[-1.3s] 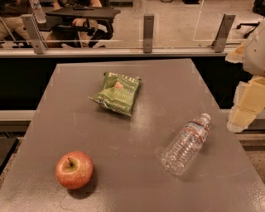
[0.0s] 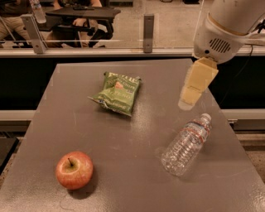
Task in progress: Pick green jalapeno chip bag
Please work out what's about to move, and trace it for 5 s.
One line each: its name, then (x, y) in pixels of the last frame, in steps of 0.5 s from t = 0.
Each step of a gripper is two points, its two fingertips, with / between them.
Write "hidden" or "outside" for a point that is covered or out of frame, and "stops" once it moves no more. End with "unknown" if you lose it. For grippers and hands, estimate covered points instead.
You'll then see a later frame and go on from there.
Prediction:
green jalapeno chip bag: (118, 94) (118, 94) (118, 94) (118, 94) (118, 94) (118, 94) (118, 94) (117, 92) (118, 89) (119, 78) (117, 67)
robot gripper: (185, 108)/(195, 55) (152, 106)/(166, 57) (128, 107)/(143, 60) (114, 111)/(130, 67) (107, 116)/(123, 73) (107, 116)/(123, 75) (108, 116)/(123, 77) (113, 110)/(122, 86) (117, 103)/(122, 93) (120, 92)/(123, 84) (119, 80)/(122, 73)

